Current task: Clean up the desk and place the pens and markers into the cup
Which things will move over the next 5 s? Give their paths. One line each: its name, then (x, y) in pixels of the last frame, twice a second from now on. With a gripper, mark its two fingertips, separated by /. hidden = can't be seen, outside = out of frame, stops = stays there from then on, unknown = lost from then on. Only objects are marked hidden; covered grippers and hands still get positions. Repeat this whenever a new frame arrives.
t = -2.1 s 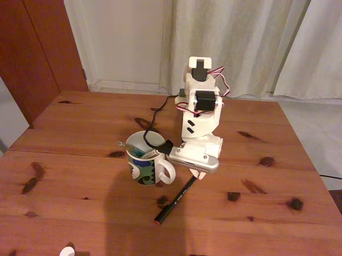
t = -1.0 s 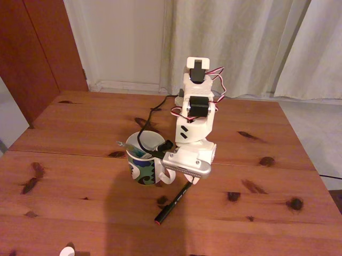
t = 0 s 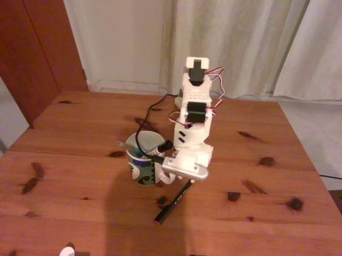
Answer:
black pen with red ends: (177, 199) (177, 199) (177, 199) (185, 204) (185, 207) (180, 206) (171, 204) (169, 200) (167, 188) (166, 174) (165, 160)
white mug with green and blue pattern: (148, 158) (148, 158) (148, 158) (148, 158) (148, 158) (148, 158) (147, 158) (145, 158) (141, 158) stops
white marker with black cap: (153, 154) (153, 154) (153, 154) (153, 154) (153, 154) (153, 154) (150, 152) (145, 152) (139, 151) (142, 152) (145, 153)
translucent blue pen: (136, 152) (136, 152) (136, 152) (136, 152) (136, 152) (136, 152) (134, 150) (131, 149) (128, 145) stops
gripper: (191, 183)/(185, 180) (189, 182)/(183, 179) (202, 182)/(195, 180) (202, 182)/(197, 180) (195, 181)/(193, 180) (191, 179)/(190, 178) (182, 176)/(180, 176) (178, 169)/(176, 169) (171, 160)/(169, 159) (169, 146)/(167, 145) (168, 133)/(165, 132)

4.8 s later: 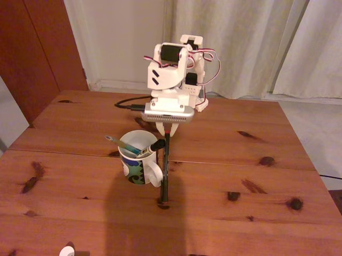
black pen with red ends: (166, 166) (164, 151) (165, 127) (156, 114) (144, 110) (144, 118) (148, 145) stops
gripper: (169, 139)/(167, 139) (168, 124)/(166, 124) (170, 103)/(168, 103) (164, 91)/(161, 90) (152, 88)/(150, 87) (150, 88)/(143, 86) (150, 88)/(144, 86) (175, 92)/(175, 92) (196, 120)/(195, 120) (198, 127)/(198, 127) (201, 128)/(201, 128)

